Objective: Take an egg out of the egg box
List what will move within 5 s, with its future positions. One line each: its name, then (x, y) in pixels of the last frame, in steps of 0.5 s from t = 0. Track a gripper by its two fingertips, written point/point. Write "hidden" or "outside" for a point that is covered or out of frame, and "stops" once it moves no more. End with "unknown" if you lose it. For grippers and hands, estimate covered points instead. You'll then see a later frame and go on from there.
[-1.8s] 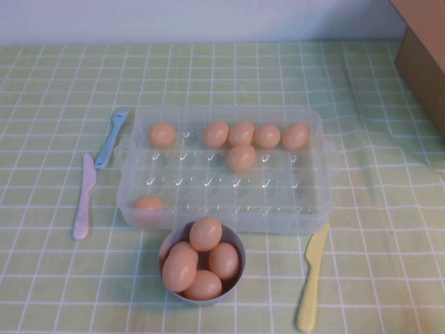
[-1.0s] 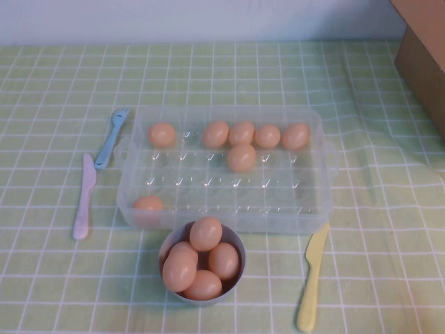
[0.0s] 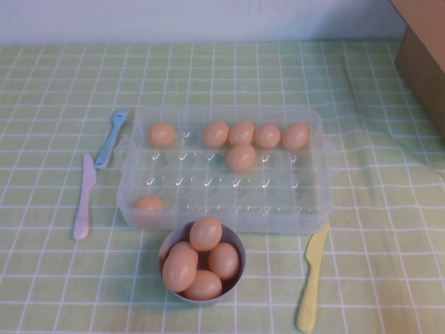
brown egg: (241, 158) (241, 158) (241, 158) (241, 158) (241, 158) (241, 158) (241, 158) (242, 159) (243, 155) (243, 143) (258, 206)
robot's right gripper: outside outside outside (393, 236)/(393, 236) (262, 186)/(266, 184) (223, 161)/(255, 161) (225, 154)/(256, 153) (226, 155)/(256, 153) (230, 158)/(254, 157) (224, 139)/(251, 136) (243, 217)/(273, 205)

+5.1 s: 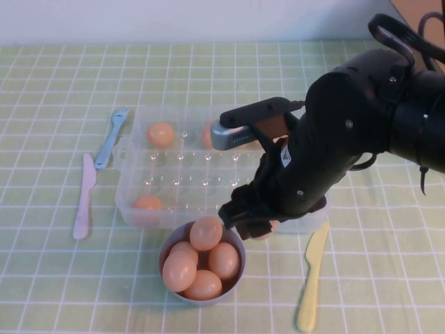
brown egg: (261, 222) (232, 245) (216, 264) (215, 274) (225, 272) stops
robot's right gripper: (247, 228)/(277, 215) (217, 251)/(248, 239) (203, 271)/(232, 259) (200, 276)/(233, 262) (205, 272)/(241, 256) (280, 248)/(284, 245) (338, 247)/(338, 247) (385, 273)/(385, 273) outside outside outside

